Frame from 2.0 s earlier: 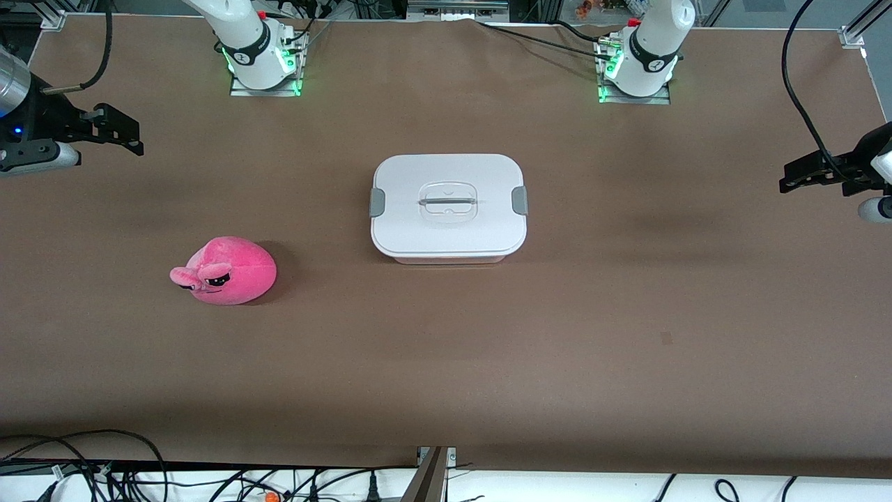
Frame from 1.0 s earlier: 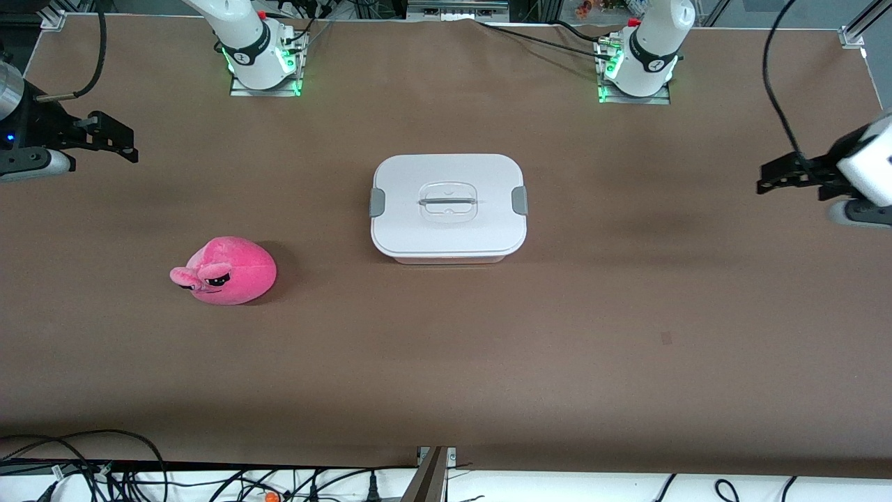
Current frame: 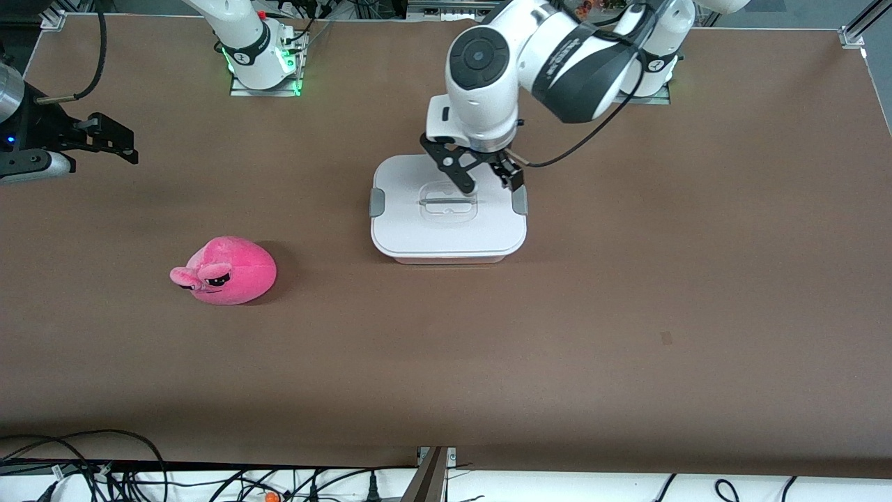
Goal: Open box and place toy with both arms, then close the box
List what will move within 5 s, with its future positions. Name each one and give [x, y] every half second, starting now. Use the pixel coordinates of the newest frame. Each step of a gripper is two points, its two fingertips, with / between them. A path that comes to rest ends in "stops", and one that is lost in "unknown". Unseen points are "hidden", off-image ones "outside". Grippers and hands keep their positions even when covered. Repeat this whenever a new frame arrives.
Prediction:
white box lid with grey clips: [449, 205] [449, 205] [449, 205] [449, 205] [451, 201] [515, 211] [652, 237] [761, 240] [781, 237] stops
robot's left gripper: [484, 149]/[514, 181] [455, 179]/[463, 218] [446, 179]/[448, 216] [449, 195]/[449, 206] [450, 195]/[450, 197] [496, 194]/[496, 197] [664, 225]/[665, 228] [775, 232]/[776, 236] [797, 229]/[799, 233] stops
robot's right gripper: [76, 167]/[134, 159] [77, 167]/[134, 159] [76, 167]/[133, 160] [76, 168]/[133, 161] [76, 169]/[133, 161] [75, 169]/[132, 161] [74, 176]/[131, 169] [123, 230]/[171, 224] [157, 255]/[200, 248] [182, 257]/[222, 249] [200, 259]/[220, 255]

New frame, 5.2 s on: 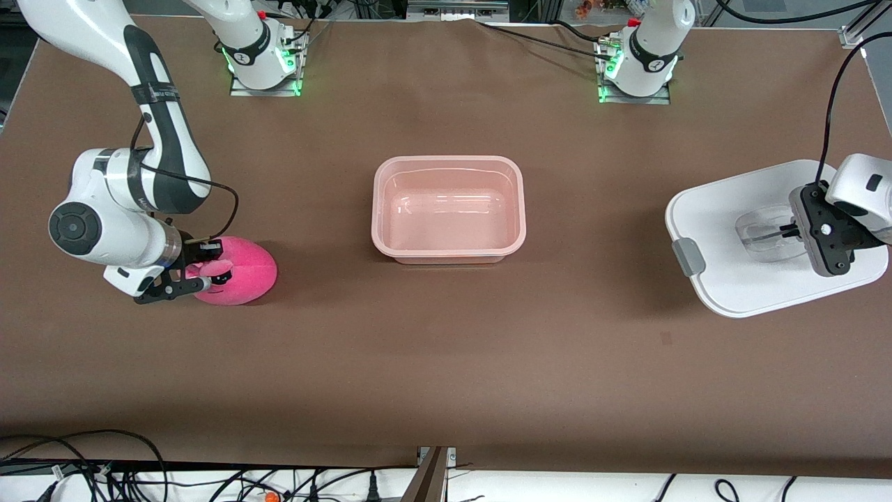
white box lid with grey clips: [778, 238] [778, 238] [778, 238] [778, 238] [778, 238] [778, 238] [778, 238] [778, 238] [757, 238] [732, 237] [662, 230]
pink plush toy: [229, 271] [234, 273] [275, 236] [348, 205] [397, 194] [409, 206] [421, 217] [434, 218] [448, 218] [462, 218] [464, 218]
robot's left gripper: [791, 230]/[793, 234] [791, 230]/[793, 234] [791, 230]/[793, 234] [791, 230]/[793, 234] [791, 230]/[792, 234] [791, 230]/[792, 234] [791, 230]/[792, 234] [791, 230]/[792, 234] [790, 230]/[791, 234] [754, 231]/[755, 234] [697, 225]/[698, 229]
robot's right gripper: [207, 259]/[213, 258] [211, 262]/[214, 261] [238, 217]/[241, 215] [342, 183]/[344, 180] [402, 170]/[402, 167] [418, 179]/[418, 176] [421, 197]/[421, 194] [429, 202]/[429, 199] [459, 222]/[463, 201] [464, 226]/[472, 195] [413, 235]/[438, 200]

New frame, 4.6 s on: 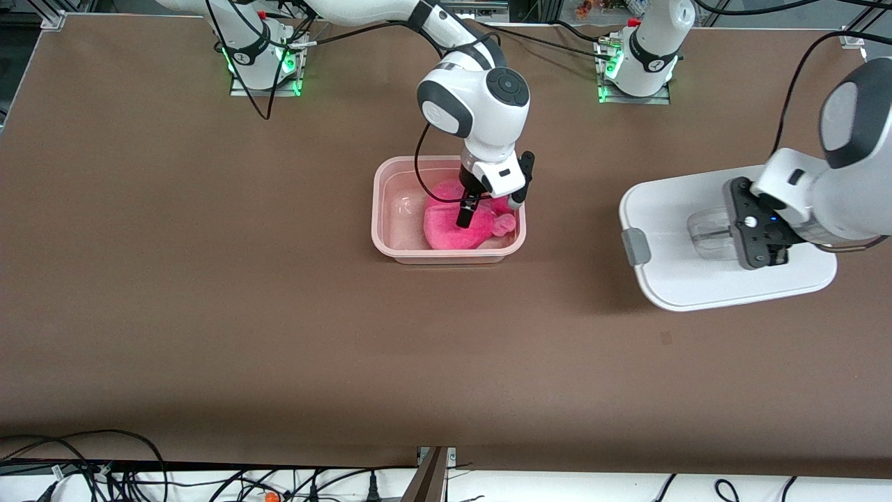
white box lid with grey clips: [728, 237] [648, 228] [569, 220] [486, 205] [445, 198] [448, 203] stops
robot's left gripper: [741, 230]/[741, 234] [685, 223]/[686, 227] [580, 207]/[580, 211] [491, 197]/[491, 200] [446, 190]/[446, 193] [449, 194]/[449, 197] [451, 196]/[451, 199] [451, 197]/[451, 200] [451, 198]/[451, 201] [448, 200]/[449, 203] [446, 199]/[448, 216]
robot's right gripper: [462, 226]/[472, 194] [391, 231]/[420, 196] [250, 212]/[299, 185] [173, 181]/[224, 166] [124, 181]/[174, 170] [113, 173]/[166, 166] [106, 171]/[161, 165] [103, 171]/[159, 164] [96, 171]/[153, 165] stops

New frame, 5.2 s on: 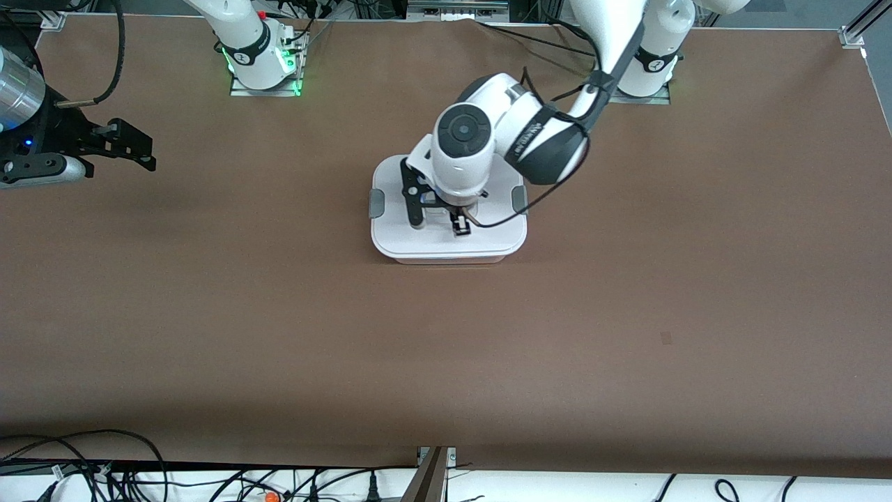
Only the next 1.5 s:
robot's left gripper: [453, 201]/[458, 228] [517, 220]/[538, 262] [630, 264]/[669, 302] [742, 250]/[798, 274]

